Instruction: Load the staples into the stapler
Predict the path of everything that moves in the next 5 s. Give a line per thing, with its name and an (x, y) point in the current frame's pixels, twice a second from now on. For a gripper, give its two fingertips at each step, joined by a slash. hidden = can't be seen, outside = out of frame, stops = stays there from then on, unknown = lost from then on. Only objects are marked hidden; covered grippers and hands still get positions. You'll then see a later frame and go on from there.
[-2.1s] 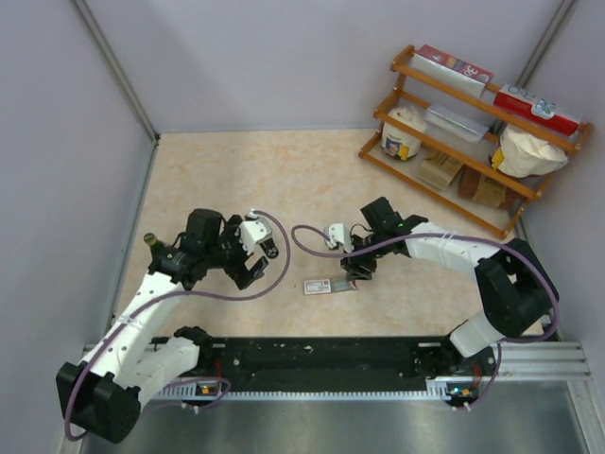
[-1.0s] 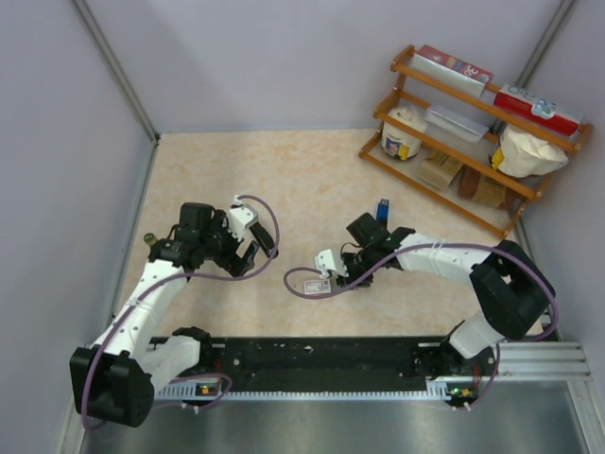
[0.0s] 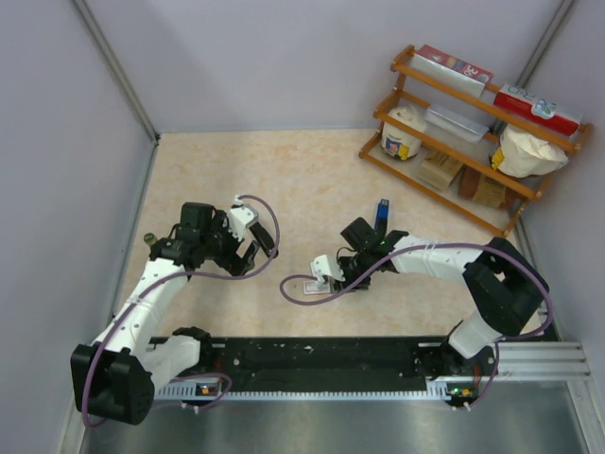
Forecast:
robot's left gripper: (231, 244)/(253, 265) (231, 244)/(253, 265) (231, 244)/(253, 265) (231, 245)/(253, 265) (232, 245)/(253, 266) (232, 245)/(253, 266) (231, 246)/(253, 266) (230, 244)/(252, 265) (239, 199)/(249, 230) (273, 215)/(259, 240) (271, 226)/(260, 242)
robot's right gripper: (345, 290)/(342, 280) (343, 292)/(340, 281) (342, 288)/(340, 281) (347, 287)/(345, 279) (351, 286)/(350, 279) (348, 275)/(347, 267) (346, 261)/(347, 254) (348, 261)/(352, 241) (354, 239)/(362, 214) (367, 231)/(378, 207) (367, 231)/(378, 207)

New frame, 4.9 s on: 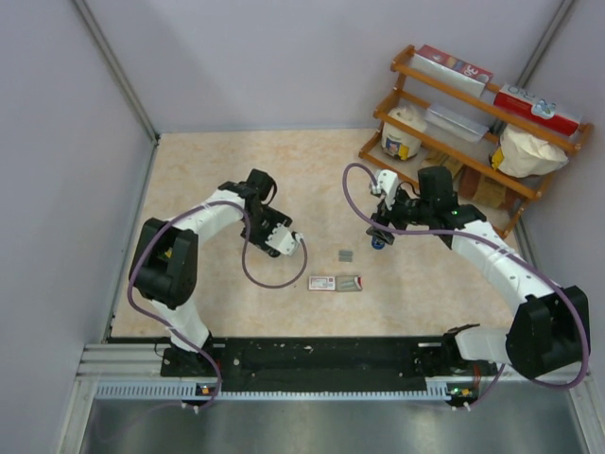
black stapler: (263, 237) (267, 237) (288, 239) (313, 242) (326, 249) (325, 249) (322, 234) (317, 218) (311, 212) (292, 205) (276, 207)
robot's left gripper: (272, 225)/(261, 241) (270, 234)/(265, 242) (286, 232)/(282, 241) (317, 232)/(317, 243) (328, 242)/(328, 252) (326, 237)/(327, 248) (309, 211)/(313, 221) (294, 185)/(299, 192) (283, 178)/(287, 184) (279, 178)/(281, 183) (248, 154)/(252, 158)
robot's right gripper: (367, 231)/(378, 207) (367, 231)/(378, 208) (361, 244)/(368, 220) (348, 256)/(350, 230) (340, 253)/(342, 230) (340, 255)/(340, 243) (341, 247)/(341, 235) (347, 238)/(347, 228) (346, 236)/(347, 225) (346, 234)/(347, 223) (348, 246)/(348, 236)

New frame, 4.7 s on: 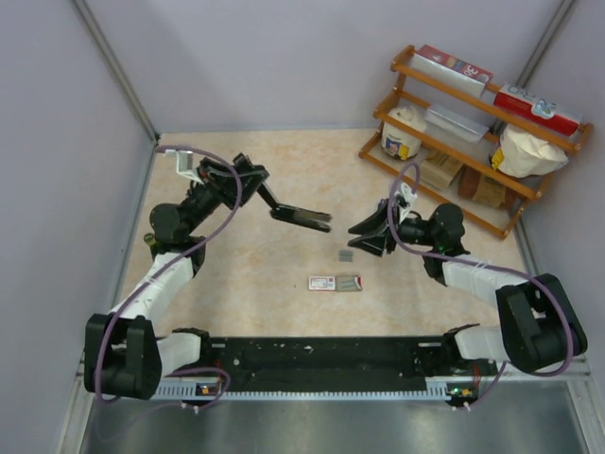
black stapler: (283, 201) (271, 212) (278, 226) (286, 234) (288, 235) (288, 236) (288, 236) (286, 234) (287, 228) (292, 225) (295, 223)
robot's left gripper: (263, 166)/(266, 170) (252, 156)/(256, 161) (297, 184)/(298, 192) (305, 190)/(307, 198) (307, 192)/(309, 199) (309, 193)/(310, 200) (310, 193)/(311, 200) (309, 192)/(311, 198) (299, 185)/(301, 191) (294, 185)/(297, 191) (293, 189)/(296, 195)
robot's right gripper: (348, 240)/(349, 229) (349, 243)/(350, 226) (326, 240)/(324, 223) (299, 246)/(295, 231) (290, 244)/(287, 231) (285, 247)/(282, 235) (283, 247)/(280, 238) (280, 244)/(279, 239) (280, 240)/(280, 235) (287, 233)/(287, 229) (293, 231)/(294, 226)

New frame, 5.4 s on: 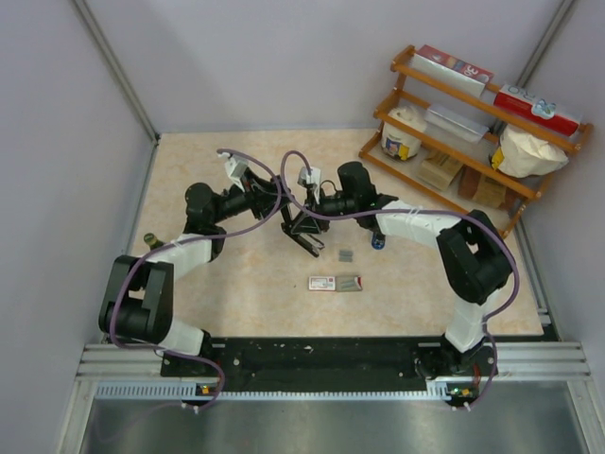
black stapler: (295, 221) (296, 221) (296, 220) (296, 223) (301, 225) (308, 226) (314, 227) (312, 227) (310, 227) stops
robot's left gripper: (290, 189)/(293, 195) (287, 194)/(291, 200) (282, 198)/(287, 205) (274, 206)/(280, 213) (263, 208)/(273, 218) (262, 193)/(273, 202) (279, 186)/(290, 195) (274, 185)/(285, 194) (262, 187)/(274, 194) (258, 197)/(267, 203) (256, 205)/(266, 212)
robot's right gripper: (292, 228)/(293, 224) (296, 227)/(297, 222) (298, 225)/(300, 220) (296, 227)/(297, 222) (309, 232)/(311, 228) stops

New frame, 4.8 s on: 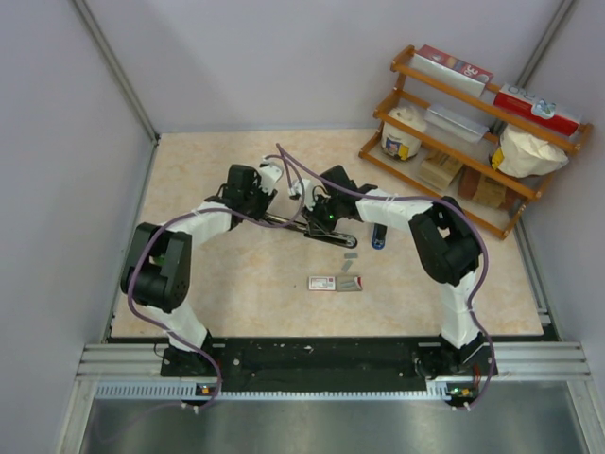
black stapler: (308, 230) (308, 231) (310, 230) (304, 219) (295, 220) (286, 224) (279, 227) stops
blue stapler: (381, 224) (381, 224) (381, 224) (381, 224) (381, 224) (381, 224) (381, 224) (381, 224) (381, 224) (373, 225) (361, 225)
robot's left gripper: (256, 204)/(266, 210) (256, 207)/(266, 215) (242, 195)/(267, 212) (242, 182)/(269, 197) (221, 176)/(252, 190) (218, 179)/(249, 192) (223, 181)/(253, 196) (236, 179)/(263, 199) (246, 180)/(271, 201) stops
robot's right gripper: (310, 233)/(312, 228) (311, 233)/(313, 228) (312, 233)/(314, 229) (304, 220)/(308, 217) (287, 219)/(291, 216) (274, 229)/(283, 225) (277, 220)/(291, 213) (368, 197)/(383, 192) (375, 218)/(389, 215) (375, 222)/(385, 220) (363, 223)/(370, 219)

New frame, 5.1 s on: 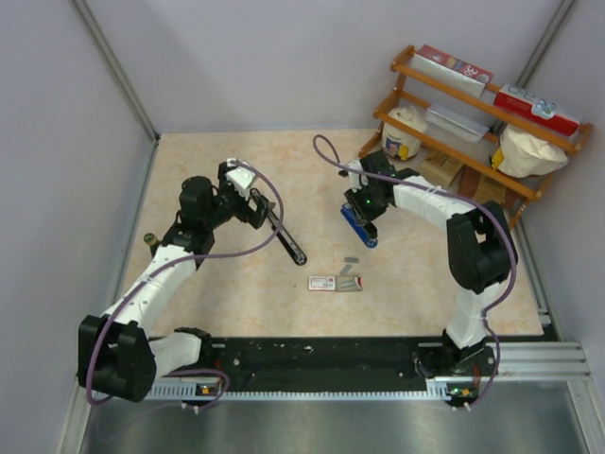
blue stapler: (359, 225) (350, 224) (350, 224) (350, 224) (350, 224) (350, 224) (348, 226) (348, 228) (345, 229) (343, 224) (344, 216)
robot's left gripper: (250, 182)/(275, 203) (254, 186)/(278, 208) (261, 182)/(283, 207) (324, 175)/(327, 210) (360, 210)/(348, 239) (362, 223)/(350, 247) (361, 224)/(355, 239) (360, 227)/(357, 235) (360, 222)/(358, 231) (350, 217)/(350, 226) (348, 203)/(349, 213)
robot's right gripper: (357, 223)/(363, 219) (346, 218)/(355, 206) (370, 177)/(403, 151) (407, 188)/(442, 168) (399, 205)/(429, 182) (395, 210)/(423, 185) (393, 212)/(420, 187) (393, 212)/(419, 188) (393, 212)/(420, 187) (411, 191)/(447, 172) (404, 196)/(436, 176)

